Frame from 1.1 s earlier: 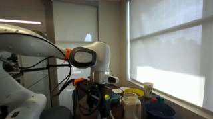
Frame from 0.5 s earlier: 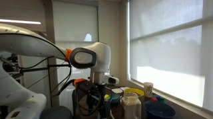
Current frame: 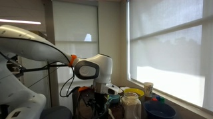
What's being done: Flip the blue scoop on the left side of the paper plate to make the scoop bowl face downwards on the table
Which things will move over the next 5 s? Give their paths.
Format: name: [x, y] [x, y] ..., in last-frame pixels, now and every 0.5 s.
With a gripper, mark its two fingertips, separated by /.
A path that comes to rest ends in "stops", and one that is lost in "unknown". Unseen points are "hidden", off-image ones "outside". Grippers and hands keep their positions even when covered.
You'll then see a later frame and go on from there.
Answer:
light blue scoop: hidden hidden [99, 113] [99, 113] [99, 113] [99, 113] [99, 113] [99, 113] [99, 113] [99, 112] [99, 108]
gripper: outside/[94, 118] outside/[95, 116] outside/[97, 112] outside/[100, 112] outside/[100, 112] outside/[102, 113] outside/[105, 113] outside/[105, 114] outside/[103, 116] outside/[103, 117] [99, 118]/[100, 118]

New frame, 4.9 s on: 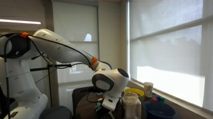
light blue scoop: [99, 108] [102, 108] [103, 107] [101, 107] [100, 109] [99, 111] [98, 113] stops
gripper: [99, 118]/[101, 118] outside outside/[114, 118] [110, 118]/[111, 117] [109, 118]/[110, 117] outside/[110, 114] outside/[110, 106] [103, 112]/[107, 100] [103, 112]/[107, 100] [103, 110]/[105, 99] [100, 103]/[100, 94]

